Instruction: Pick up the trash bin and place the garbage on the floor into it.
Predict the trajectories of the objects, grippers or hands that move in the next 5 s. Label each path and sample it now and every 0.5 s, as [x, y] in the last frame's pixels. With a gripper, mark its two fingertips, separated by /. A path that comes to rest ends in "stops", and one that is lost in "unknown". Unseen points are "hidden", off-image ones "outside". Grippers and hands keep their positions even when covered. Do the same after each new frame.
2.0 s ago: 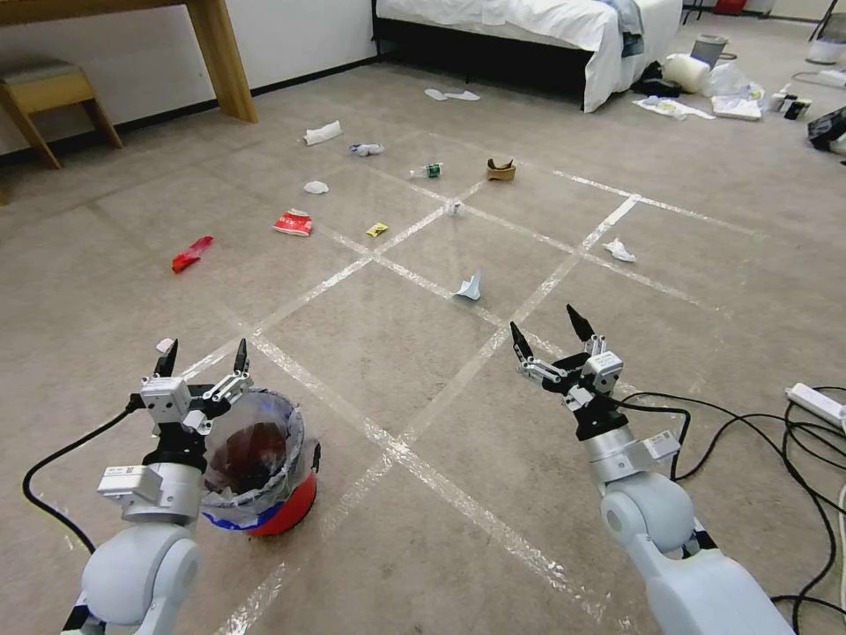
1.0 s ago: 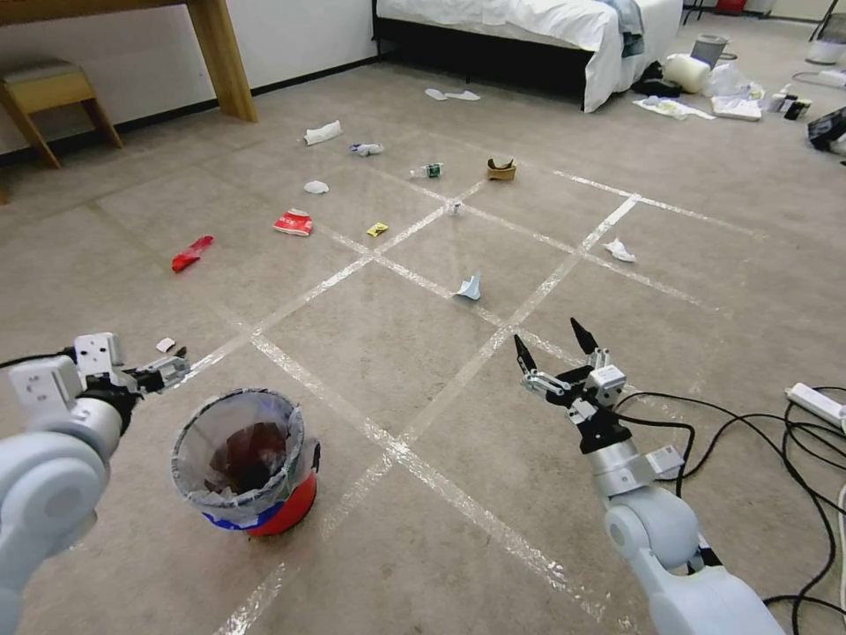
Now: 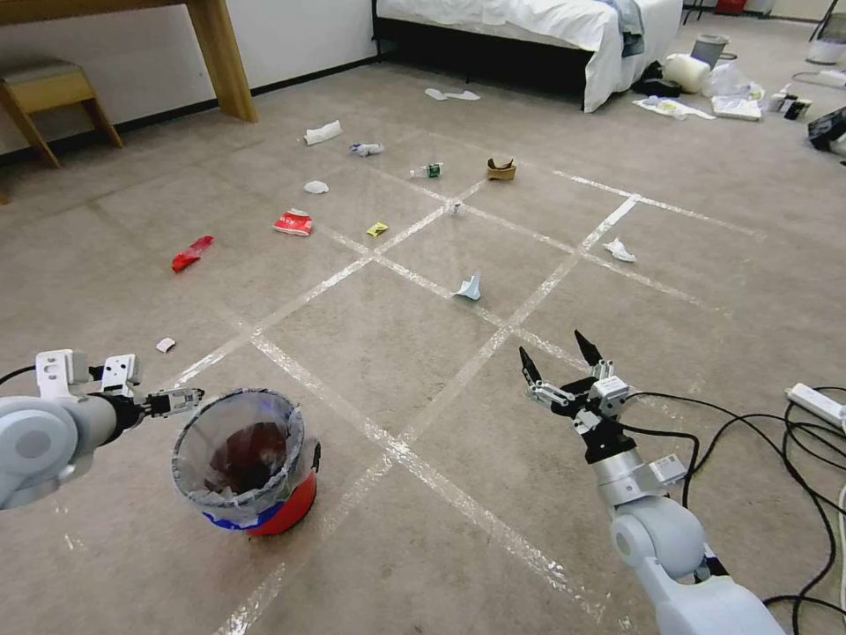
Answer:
red trash bin with plastic liner: [246, 462] [246, 462] [246, 462] [246, 462] [246, 462] [246, 462] [243, 462] [245, 448] [252, 409] stops
robot's left gripper: [150, 403]/[206, 395] [125, 432]/[178, 431] [146, 440]/[195, 436] [153, 443]/[201, 437] [172, 449]/[212, 443] [189, 452]/[203, 450] [197, 451]/[197, 451] [205, 422]/[205, 422] [198, 394]/[198, 394] [203, 396]/[204, 396] [204, 400]/[205, 400]
robot's right gripper: [578, 335]/[523, 351] [566, 337]/[512, 353] [555, 342]/[502, 357] [541, 341]/[490, 356] [528, 345]/[478, 359] [529, 345]/[479, 361] [542, 342]/[491, 353] [571, 340]/[517, 350] [618, 345]/[560, 349] [623, 354]/[564, 358] [618, 355]/[559, 362]

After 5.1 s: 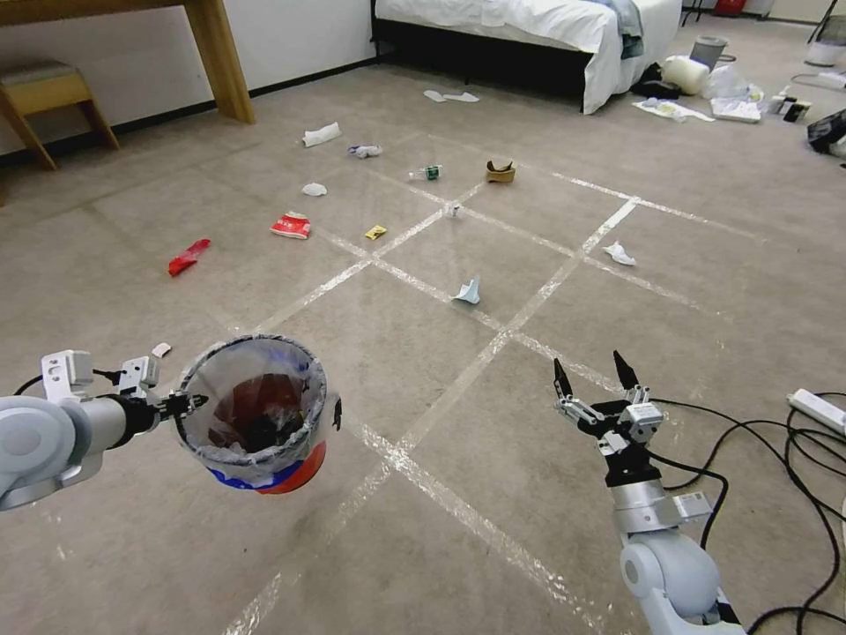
light blue face mask: [468, 292] [469, 305] [471, 318] [472, 331] [475, 347] [476, 366] [479, 385] [483, 411] [485, 424] stops
robot's right gripper: [618, 355]/[559, 362] [615, 354]/[556, 361] [615, 354]/[556, 362] [614, 354]/[555, 362] [615, 354]/[556, 361] [614, 353]/[556, 361] [611, 353]/[553, 361] [609, 354]/[551, 362] [609, 355]/[551, 362] [617, 346]/[561, 356] [574, 369]/[526, 369]

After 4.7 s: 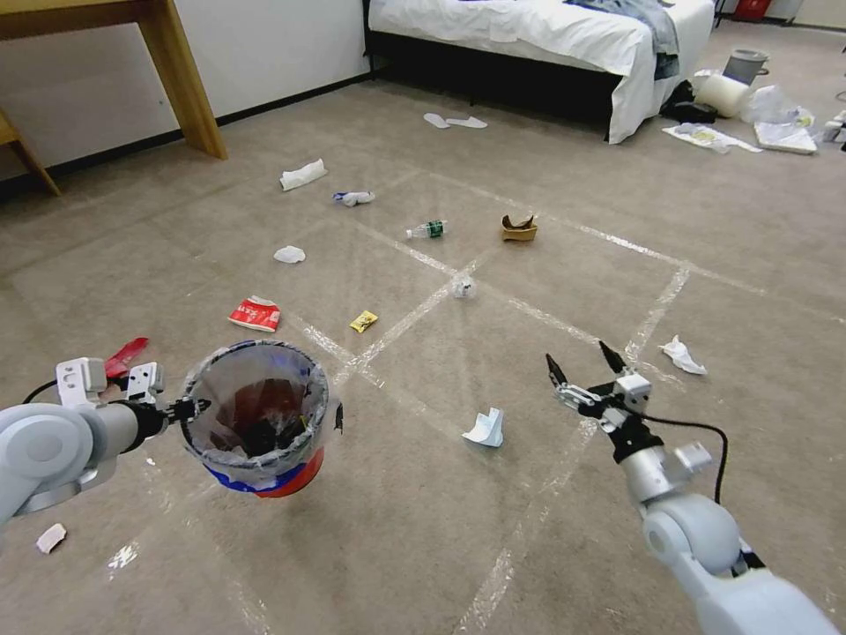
light blue face mask: [485, 429] [485, 429] [485, 429] [485, 429] hidden hidden [485, 429] [485, 430] [475, 389] [457, 320] [440, 250]
robot's right gripper: [594, 343]/[543, 354] [564, 388]/[515, 388] [524, 414]/[479, 412] [515, 421]/[471, 418] [521, 426]/[478, 422] [515, 430]/[474, 427] [513, 434]/[479, 431] [502, 434]/[490, 433] [492, 414]/[492, 414] [478, 286]/[478, 286] [412, 259]/[412, 260]

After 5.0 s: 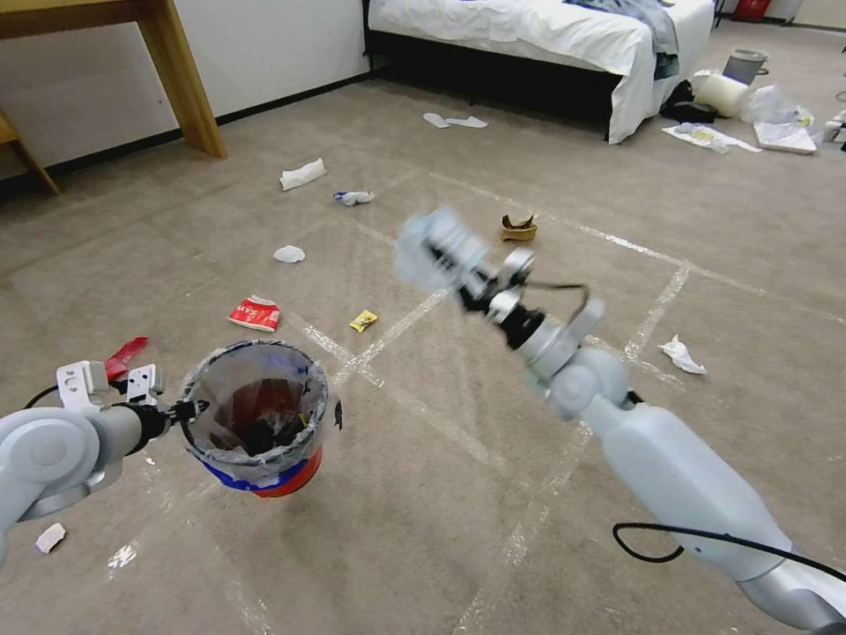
red trash bin with plastic liner: [258, 418] [262, 414] [261, 413] [260, 412] [263, 414] [268, 412] [274, 411] stops
light blue face mask: [440, 250] [310, 337] [265, 364] [270, 379] [267, 380] [260, 365] [252, 351] [304, 336] [301, 338] [282, 352] [284, 414]
robot's right gripper: [412, 259]/[412, 260] [276, 329]/[275, 329] [266, 353]/[264, 356] [282, 337]/[262, 363] [276, 312]/[252, 368] [252, 282]/[262, 345] [217, 286]/[252, 344] [241, 296]/[290, 340] [239, 297]/[292, 339] [216, 308]/[271, 351] [210, 315]/[271, 350]

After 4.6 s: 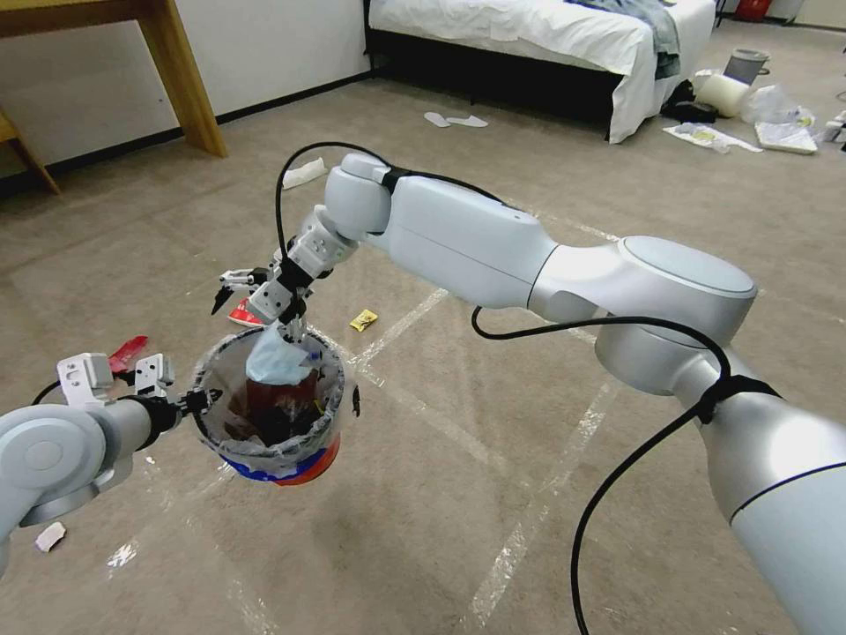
red trash bin with plastic liner: [272, 406] [271, 405] [266, 407] [264, 408] [259, 410] [249, 414] [241, 416] [231, 418] [224, 421] [222, 425] [219, 428]
light blue face mask: [278, 356] [286, 429] [281, 431] [279, 432] [275, 433] [266, 437] [260, 440] [251, 442] [244, 445] [241, 448] [238, 452]
robot's left gripper: [219, 394]/[220, 394] [217, 393]/[217, 392] [209, 394]/[210, 394] [211, 397]/[212, 397] [206, 398]/[207, 398] [199, 406]/[200, 406] [190, 408]/[190, 407] [175, 411]/[176, 410] [165, 417]/[166, 417] stops
robot's right gripper: [218, 311]/[273, 353] [206, 310]/[266, 348] [211, 163]/[205, 236] [472, 140]/[418, 157] [578, 209]/[522, 220] [620, 280]/[559, 284] [617, 319]/[554, 323] [592, 344]/[530, 352] [577, 349]/[516, 359] [553, 357]/[495, 371] [550, 360]/[492, 375]

